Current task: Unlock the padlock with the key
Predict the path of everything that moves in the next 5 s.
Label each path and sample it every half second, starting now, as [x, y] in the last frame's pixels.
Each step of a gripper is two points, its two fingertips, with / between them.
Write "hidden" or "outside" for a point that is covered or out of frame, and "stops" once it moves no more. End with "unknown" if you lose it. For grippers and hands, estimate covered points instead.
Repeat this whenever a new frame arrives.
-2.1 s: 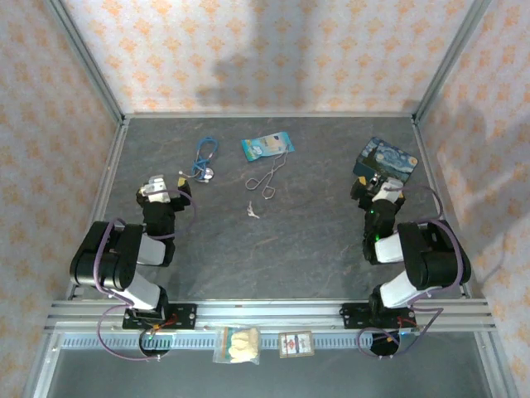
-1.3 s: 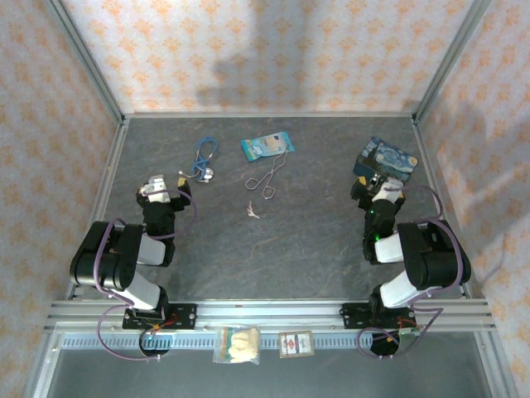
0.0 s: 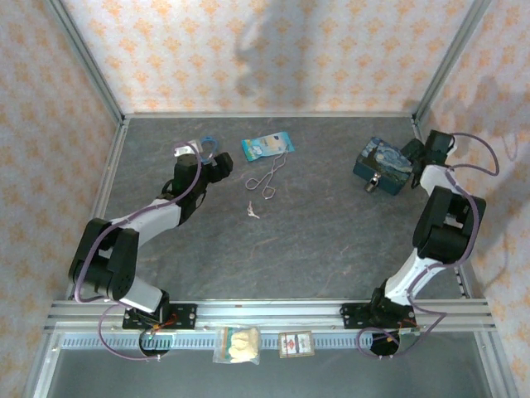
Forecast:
blue painted tin box: [384, 167] [381, 167] [348, 174] [322, 179] stops
small metal padlock: [373, 184] [371, 184] [347, 194] [327, 202] [326, 202] [326, 202] [326, 202] [326, 202] hidden hidden hidden
silver keys on a ring: [252, 211] [252, 211] [252, 211] [252, 211] [252, 211] [252, 211] hidden hidden hidden [263, 187] [263, 186]
robot's left gripper: [202, 164]/[225, 155] [205, 167]/[227, 158] [213, 165]/[234, 156] [227, 186]/[244, 182] [247, 196]/[258, 196] [247, 203]/[252, 204] [250, 203]/[250, 203] [248, 199]/[248, 199] [254, 180]/[254, 180] [263, 175]/[263, 175] [264, 178]/[264, 178]
robot's right gripper: [412, 149]/[431, 168] [398, 153]/[414, 167] [355, 157]/[374, 165] [326, 159]/[346, 164] [333, 150]/[359, 159] [329, 163]/[354, 173] [311, 165]/[336, 172] [288, 188]/[310, 191] [276, 199]/[288, 197] [266, 189]/[276, 185] [259, 190]/[265, 187]

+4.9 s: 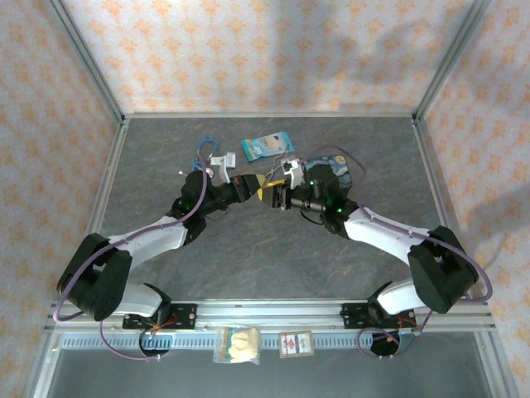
silver keys on a ring: [263, 186] [263, 187] [254, 200] [253, 204] hidden hidden hidden hidden [251, 211] [250, 208] [251, 206]
robot's left gripper: [264, 178]/[264, 178] [265, 175]/[265, 175] [245, 172]/[245, 172] [218, 181]/[218, 181] [211, 187]/[211, 187] [211, 186]/[211, 186] [213, 185]/[213, 185] [227, 203]/[228, 200] [235, 203]/[236, 197] [247, 198]/[247, 193] [250, 196]/[250, 196]
robot's right gripper: [259, 190]/[267, 187] [259, 192]/[267, 188] [262, 197]/[272, 194] [242, 197]/[255, 195] [242, 199]/[255, 195] [246, 206]/[257, 201] [255, 207]/[255, 207] [258, 212]/[258, 212] [255, 207]/[255, 207] stops

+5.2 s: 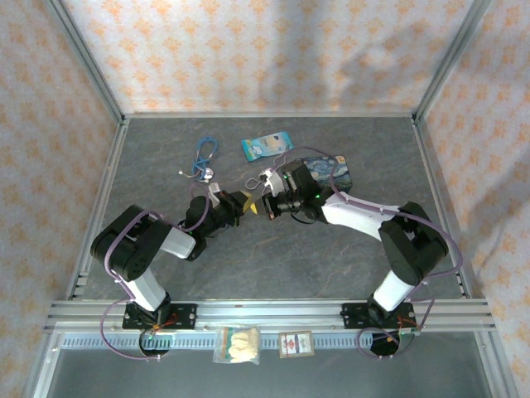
silver keys on a ring: [251, 206] [252, 193] [252, 190] [252, 186] [252, 185] [253, 187] [257, 194] [255, 192] stops
robot's left gripper: [251, 195]/[251, 195] [249, 182]/[249, 182] [250, 171]/[250, 171] [253, 171]/[253, 171] [252, 171]/[253, 171] [249, 172]/[256, 171] [255, 179]/[258, 179] [254, 178]/[254, 178] [253, 174]/[253, 174] stops
robot's right gripper: [254, 207]/[254, 207] [256, 195]/[267, 189] [258, 189]/[264, 186] [254, 190]/[257, 188] [254, 191]/[254, 191] [257, 195]/[257, 195] [257, 197]/[257, 197] [259, 193]/[263, 191] [260, 187]/[262, 185] [257, 190]/[258, 189] [256, 191]/[257, 190]

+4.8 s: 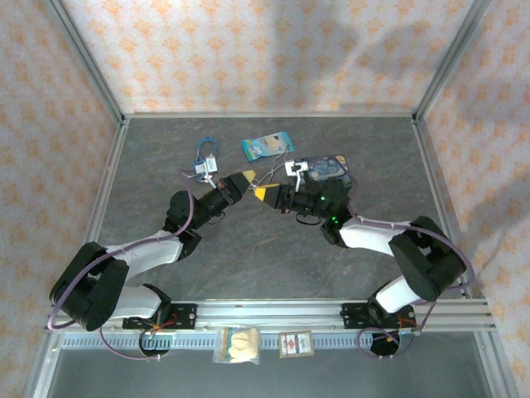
blue painted tin box: [321, 179] [321, 179] [321, 179] [321, 179] [321, 179] [324, 176] [323, 174] [322, 171] [314, 169] [303, 168] [307, 166]
small metal padlock: hidden hidden hidden [326, 202] [326, 202] hidden hidden hidden hidden [311, 187] [316, 185]
silver keys on a ring: [253, 188] [254, 190] [267, 190] [317, 192] hidden [362, 180] [366, 177] [365, 176] [355, 185] [338, 200] [329, 206]
robot's left gripper: [254, 173]/[254, 173] [255, 175]/[255, 175] [251, 176]/[256, 172] [281, 195]/[290, 191] [317, 210]/[331, 206] [325, 200]/[338, 195] [315, 196]/[330, 191] [321, 193]/[330, 190] [316, 191]/[318, 190] [311, 189]/[312, 188] [318, 187]/[319, 186]
robot's right gripper: [256, 191]/[257, 190] [256, 191]/[257, 190] [263, 193]/[263, 193] [329, 186]/[329, 186] [372, 183]/[372, 183] [371, 180]/[371, 180] [370, 180]/[370, 180] [369, 180]/[369, 180] [362, 187]/[362, 187] [341, 205]/[341, 205] [332, 210]/[332, 210]

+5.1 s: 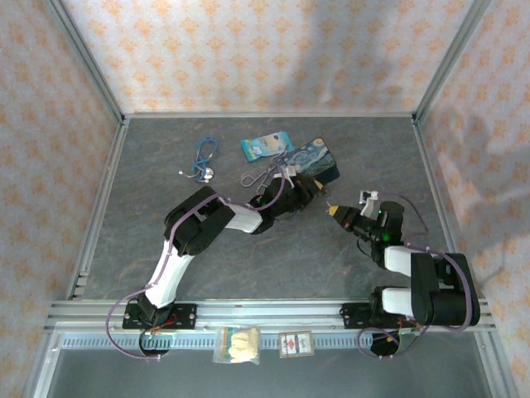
blue painted tin box: [309, 166] [311, 166] [311, 166] [310, 165] [309, 164] [309, 163] [311, 163] [316, 162] [318, 161] [318, 161] [322, 166]
small metal padlock: [317, 184] [317, 183] [318, 183] [315, 183] [314, 181] [314, 179] [315, 177] [319, 174] stops
silver keys on a ring: [328, 207] [327, 204] [325, 201] [323, 199] [323, 197] [323, 195] stops
robot's left gripper: [319, 187]/[320, 186] [320, 187]/[320, 186] [321, 186]/[322, 186] [320, 187]/[320, 186] [319, 185]/[319, 184] [319, 182]/[320, 181] [321, 181]/[321, 180] stops
robot's right gripper: [332, 209]/[332, 209] [331, 207]/[331, 207] [328, 204]/[328, 204] [327, 202]/[327, 202] [325, 200]/[325, 200] [326, 197]/[326, 197] stops

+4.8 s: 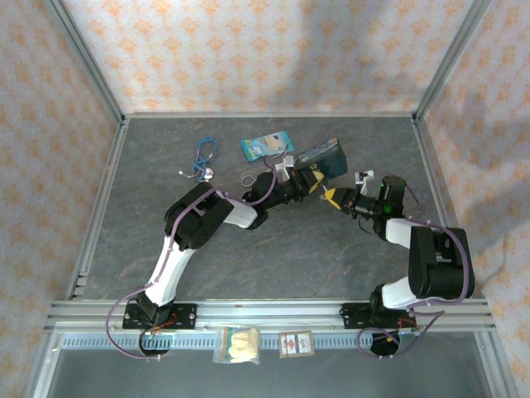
blue painted tin box: [318, 162] [327, 172] stops
small metal padlock: [317, 173] [320, 172] [322, 174] [323, 178] [323, 183] [324, 185] [325, 186] [325, 185] [324, 180] stops
robot's left gripper: [322, 178]/[323, 177] [324, 177]/[324, 176] [326, 178]/[326, 177] [325, 185]/[325, 185] [324, 186]/[325, 185] [325, 188]/[325, 187] [325, 189]/[326, 188] [326, 187]/[326, 186] [324, 182]/[324, 181] stops
robot's right gripper: [326, 194]/[326, 194] [327, 193]/[327, 193] [328, 193]/[328, 194] [326, 195]/[326, 195] [327, 197]/[327, 197] [329, 199]/[329, 199] [332, 201]/[332, 201] [333, 199]/[338, 202] [337, 192]/[344, 198] [335, 191]/[338, 195] [331, 195]/[332, 196]

